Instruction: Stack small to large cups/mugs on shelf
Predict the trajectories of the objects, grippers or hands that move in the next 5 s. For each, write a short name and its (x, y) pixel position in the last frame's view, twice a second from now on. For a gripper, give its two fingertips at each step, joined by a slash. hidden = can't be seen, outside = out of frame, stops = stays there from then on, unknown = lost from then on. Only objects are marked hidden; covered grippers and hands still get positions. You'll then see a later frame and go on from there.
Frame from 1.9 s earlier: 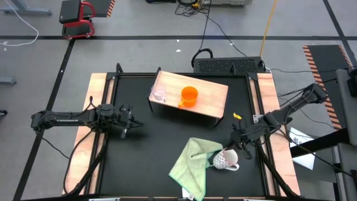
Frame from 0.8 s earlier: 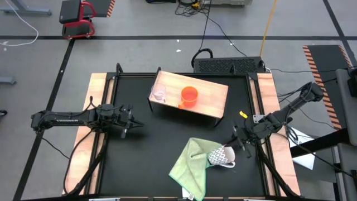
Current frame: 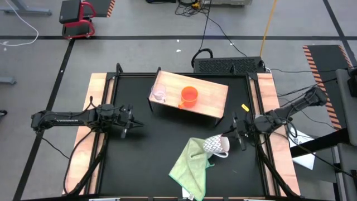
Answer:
white patterned mug: (216, 145) (215, 143) (215, 145) (214, 139) (211, 124) (211, 105) (213, 96) (214, 91) (213, 93) (212, 95) (213, 97)
right gripper: (219, 134)/(221, 136) (218, 132)/(219, 133) (217, 134)/(218, 136) (216, 127)/(218, 129) (217, 111)/(218, 113) (214, 92)/(215, 95) (215, 85)/(216, 88) (218, 82)/(218, 84) (216, 84)/(216, 86) (215, 87)/(215, 89) (217, 89)/(216, 91)

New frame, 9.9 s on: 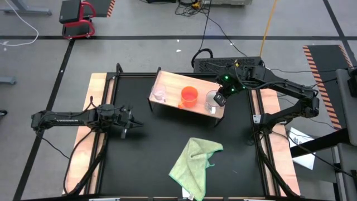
right gripper: (219, 93)/(217, 95) (220, 92)/(217, 95) (221, 91)/(218, 95) (223, 97)/(221, 100) (226, 106)/(225, 109) (226, 119)/(226, 121) (221, 136)/(222, 138) (225, 142)/(226, 144) (225, 144)/(225, 146) stops

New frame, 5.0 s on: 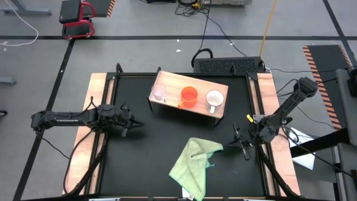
left gripper: (144, 125)/(144, 123) (144, 125)/(144, 123) (144, 124)/(144, 122) (145, 118)/(145, 117) (147, 114)/(147, 112) (147, 116)/(147, 114) (147, 115)/(147, 114) (147, 115)/(147, 113) (146, 114)/(146, 112) (145, 110)/(145, 109) (144, 105)/(144, 103)
right gripper: (224, 145)/(224, 147) (223, 145)/(224, 147) (225, 137)/(225, 140) (221, 129)/(221, 131) (220, 127)/(221, 131) (222, 135)/(223, 138) (221, 142)/(222, 144) (226, 137)/(227, 139) (228, 132)/(229, 133) (227, 128)/(228, 130) (227, 127)/(227, 128)

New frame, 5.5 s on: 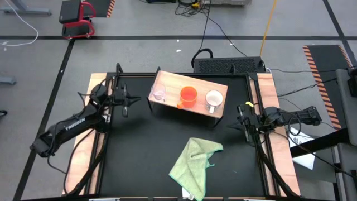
left gripper: (142, 99)/(142, 97) (139, 105)/(139, 103) (137, 111)/(137, 110) (135, 116)/(135, 114) (135, 115)/(135, 113) (135, 114)/(135, 112) stops
right gripper: (226, 126)/(227, 127) (229, 128)/(229, 130) (231, 131)/(231, 133) stops

